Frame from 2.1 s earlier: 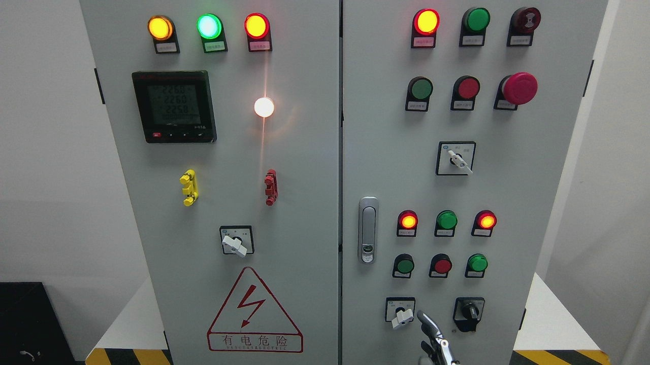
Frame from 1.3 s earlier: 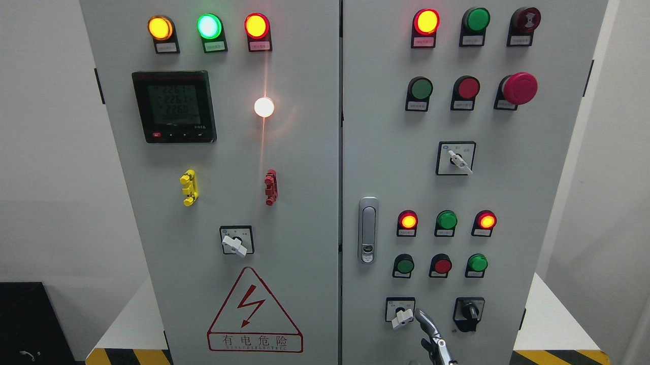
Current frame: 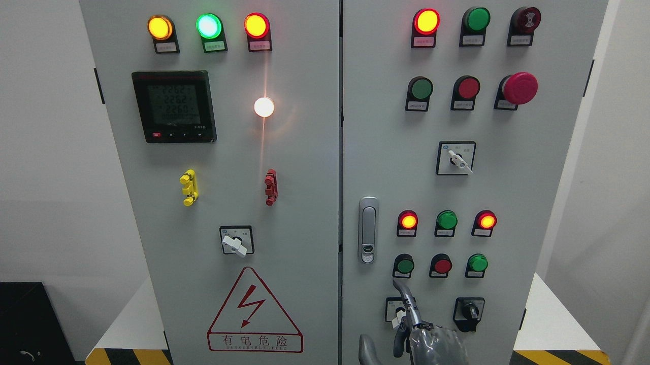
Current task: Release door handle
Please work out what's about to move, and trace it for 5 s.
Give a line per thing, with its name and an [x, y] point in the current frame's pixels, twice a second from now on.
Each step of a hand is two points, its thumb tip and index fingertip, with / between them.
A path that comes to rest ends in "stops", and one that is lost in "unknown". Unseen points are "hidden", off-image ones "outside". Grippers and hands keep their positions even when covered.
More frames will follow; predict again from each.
grey robot hand: [363, 336]/[394, 281] [354, 320]/[382, 265] [352, 310]/[377, 257] [349, 305]/[371, 252] [347, 303]/[368, 249] [347, 302]/[367, 248] [346, 301]/[367, 247] [346, 301]/[367, 247] [346, 302]/[367, 247] stops

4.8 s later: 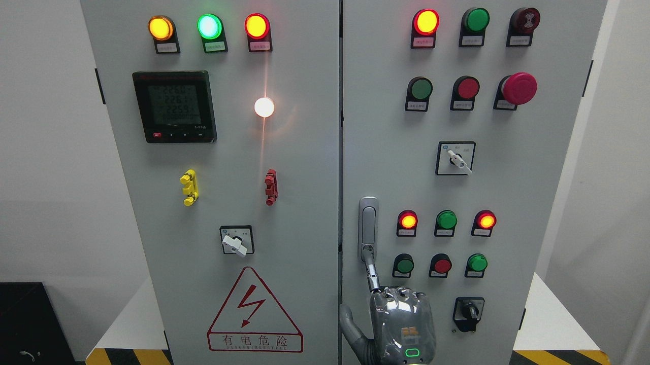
grey robot hand: [343, 305]/[366, 249] [343, 307]/[367, 250] [343, 309]/[367, 252] [344, 310]/[367, 254] [344, 311]/[367, 256] [344, 310]/[367, 255] [344, 310]/[367, 253] [344, 308]/[367, 252] [345, 313]/[367, 264] [347, 322]/[367, 296] [348, 331]/[368, 323]

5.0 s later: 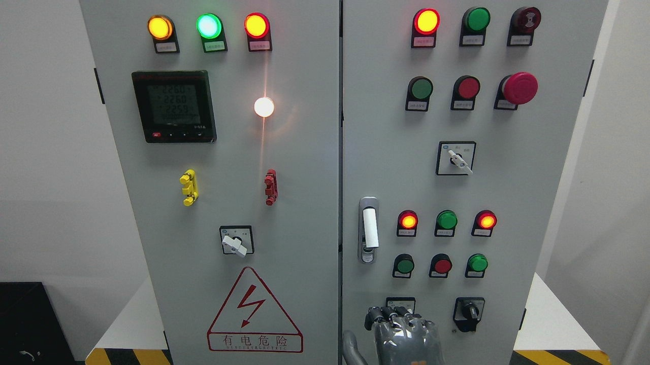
grey robot hand: [348, 332]/[368, 322] [345, 324]/[373, 325] [347, 304]/[379, 309] [349, 284]/[384, 292] [354, 268]/[389, 278] [359, 257]/[394, 268] [361, 249]/[395, 263] [361, 246]/[395, 261] stops

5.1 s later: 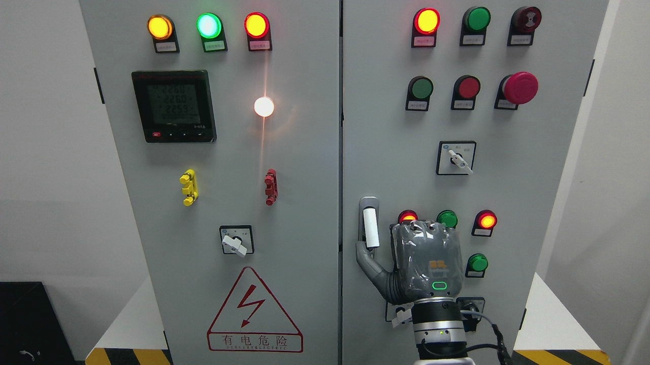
grey robot hand: [360, 241]/[395, 255] [361, 241]/[396, 255] [363, 240]/[396, 255] [364, 240]/[397, 255] [365, 240]/[398, 255] [367, 239]/[399, 255] [369, 239]/[401, 254] [370, 239]/[403, 253] [371, 239]/[403, 253] stops

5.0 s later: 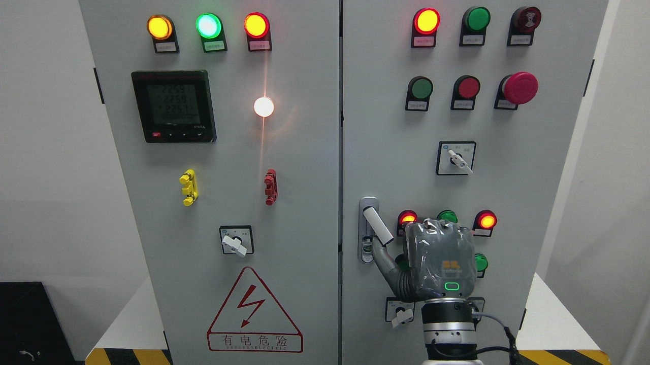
grey robot hand: [376, 238]/[406, 253] [376, 238]/[406, 253] [378, 237]/[408, 253] [379, 236]/[409, 252] [380, 236]/[411, 252] [381, 234]/[412, 252] [382, 233]/[413, 251] stops

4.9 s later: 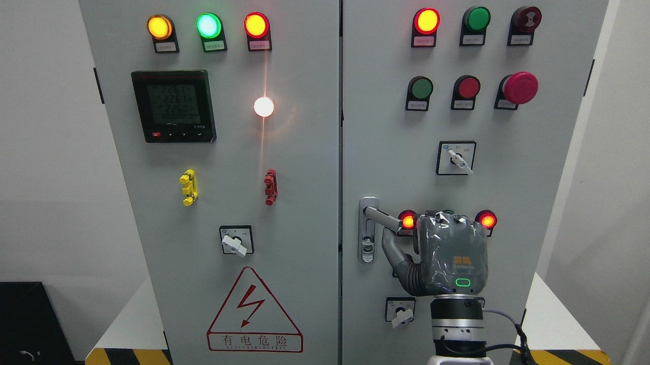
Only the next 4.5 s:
grey robot hand: [386, 230]/[416, 249] [387, 229]/[417, 248] [387, 228]/[417, 248] [388, 228]/[418, 248] [388, 228]/[418, 248] [390, 235]/[418, 255] [390, 262]/[415, 265] [404, 277]/[430, 258] [422, 287]/[451, 246] [440, 298]/[471, 234]

